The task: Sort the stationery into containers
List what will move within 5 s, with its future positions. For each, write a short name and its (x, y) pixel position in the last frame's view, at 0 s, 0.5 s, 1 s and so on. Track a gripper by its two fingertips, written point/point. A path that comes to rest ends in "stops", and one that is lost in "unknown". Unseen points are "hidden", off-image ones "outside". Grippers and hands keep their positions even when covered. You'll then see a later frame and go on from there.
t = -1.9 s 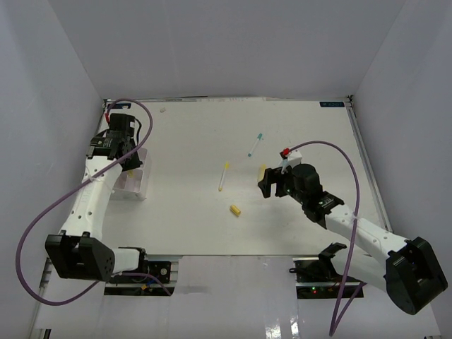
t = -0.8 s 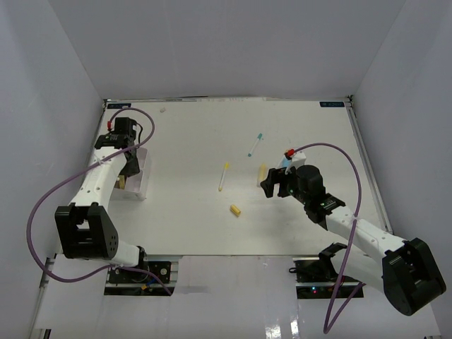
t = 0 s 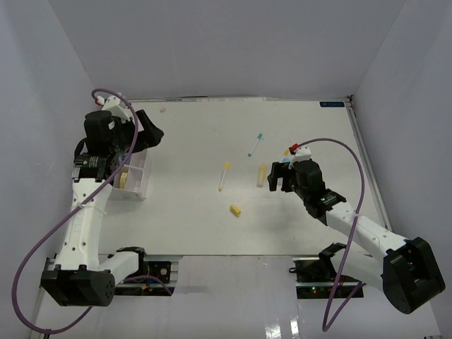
white pen with yellow cap: (224, 177) (224, 177) (224, 177) (224, 176) (206, 171) hidden hidden hidden hidden hidden hidden
robot's left gripper: (142, 138)/(163, 132) (203, 162)/(223, 160) (219, 171)/(232, 172) (223, 168)/(227, 169) (208, 160)/(210, 160) (140, 135)/(143, 135) (131, 134)/(133, 134) (134, 147)/(141, 145) (131, 130)/(155, 126) (148, 129)/(170, 127) (154, 133)/(176, 131)
robot's right gripper: (269, 177)/(290, 174) (276, 178)/(299, 176) (280, 181)/(302, 180) (280, 182)/(302, 181) (280, 182)/(302, 181) (279, 183)/(301, 182) (279, 183)/(301, 182) (279, 183)/(301, 181) (275, 173)/(298, 172) (258, 148)/(278, 148) (246, 144)/(260, 145)

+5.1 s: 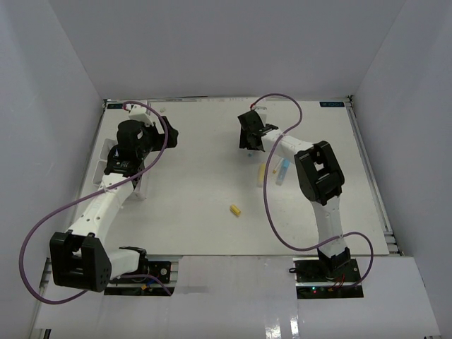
white pen with teal cap: (255, 145) (254, 145) (228, 159) (221, 165) (225, 165) hidden hidden hidden hidden hidden hidden
robot's left gripper: (156, 134)/(177, 131) (165, 136)/(185, 133) (188, 147)/(202, 142) (215, 158)/(227, 153) (226, 157)/(227, 156) (188, 138)/(190, 138) (138, 131)/(140, 131) (131, 145)/(144, 143) (132, 132)/(156, 127) (142, 135)/(164, 131) (146, 135)/(169, 132)
robot's right gripper: (246, 145)/(260, 146) (254, 150)/(255, 150) (230, 166)/(231, 165) (225, 172)/(226, 171) (227, 173)/(230, 171) (233, 177)/(253, 168) (245, 182)/(266, 173) (249, 179)/(271, 172) (260, 165)/(283, 166) (265, 159)/(280, 162) (269, 160)/(281, 165)

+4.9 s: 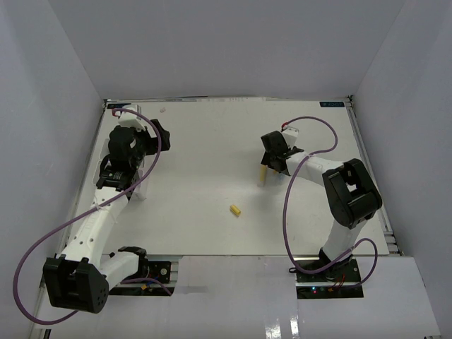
white pen with orange cap: (280, 161) (280, 162) (279, 158) (253, 153) (228, 156) (224, 160) (221, 158) hidden hidden hidden hidden
robot's left gripper: (145, 135)/(168, 132) (148, 135)/(171, 133) (155, 136)/(176, 135) (192, 151)/(207, 148) (213, 152)/(226, 148) (225, 149)/(227, 149) (213, 145)/(215, 145) (144, 134)/(147, 134) (130, 141)/(132, 141) (127, 146)/(141, 141) (130, 131)/(153, 125)
robot's right gripper: (269, 160)/(281, 165) (272, 162)/(282, 166) (278, 160)/(278, 160) (257, 144)/(258, 143) (228, 159)/(229, 159) (225, 164)/(226, 163) (224, 172)/(242, 159) (256, 174)/(278, 168) (267, 174)/(290, 170) (279, 175)/(302, 177) (282, 171)/(302, 177)

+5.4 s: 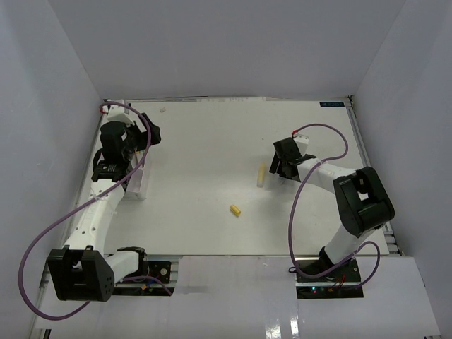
blue highlighter: (287, 172) (287, 172) hidden (262, 173) (254, 176) (252, 175) (241, 172) (213, 167) hidden hidden hidden
robot's left gripper: (136, 133)/(158, 127) (147, 135)/(167, 129) (194, 153)/(209, 151) (233, 168)/(249, 168) (243, 168)/(258, 166) (252, 167)/(256, 167) (243, 163)/(248, 163) (199, 152)/(204, 151) (149, 149)/(154, 147) (126, 164)/(131, 162) (121, 165)/(126, 162)
robot's right gripper: (277, 170)/(295, 175) (283, 173)/(291, 175) (285, 183)/(291, 184) (258, 176)/(263, 174) (250, 178)/(255, 175) (248, 181)/(255, 175) (244, 184)/(262, 172) (255, 183)/(275, 173) (261, 185)/(282, 177) (263, 188)/(283, 179) (263, 188)/(284, 180)

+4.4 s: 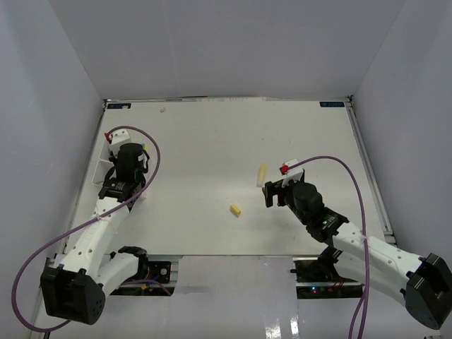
robot's left gripper: (127, 164)/(132, 161) (121, 164)/(126, 162) (125, 164)/(131, 161) (124, 165)/(138, 159) (126, 156)/(148, 149) (135, 156)/(157, 150) (149, 158)/(170, 156) (155, 161)/(175, 159) (158, 163)/(179, 163) stops
robot's right gripper: (263, 188)/(283, 179) (263, 188)/(284, 180) (263, 188)/(284, 179) (264, 189)/(285, 181) (266, 184)/(288, 181) (269, 187)/(291, 185) (273, 184)/(296, 182) (267, 189)/(289, 185) (265, 185)/(287, 182) (264, 185)/(286, 182) (258, 184)/(282, 182)

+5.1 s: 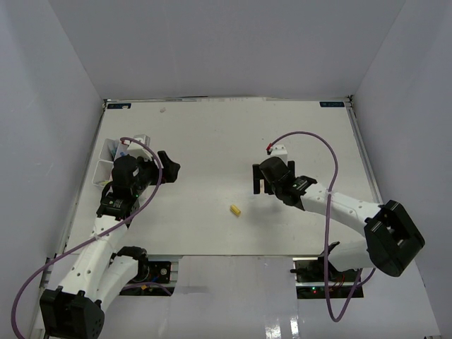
yellow highlighter: (261, 175) hidden hidden hidden hidden hidden hidden (232, 166) stops
robot's left gripper: (158, 166)/(179, 165) (158, 166)/(179, 165) (159, 167)/(180, 166) (159, 167)/(180, 166) (159, 167)/(180, 166) (162, 168)/(182, 167) (186, 173)/(201, 171) (213, 173)/(225, 171) (222, 168)/(230, 165) (231, 167)/(235, 167) (230, 165)/(232, 165)
robot's right gripper: (257, 184)/(281, 182) (254, 186)/(277, 183) (252, 182)/(275, 180) (253, 180)/(273, 180) (256, 179)/(272, 180) (261, 179)/(266, 179) (252, 181)/(257, 180) (232, 174)/(236, 171) (227, 175)/(231, 172) (228, 175)/(232, 171) (225, 179)/(236, 170)

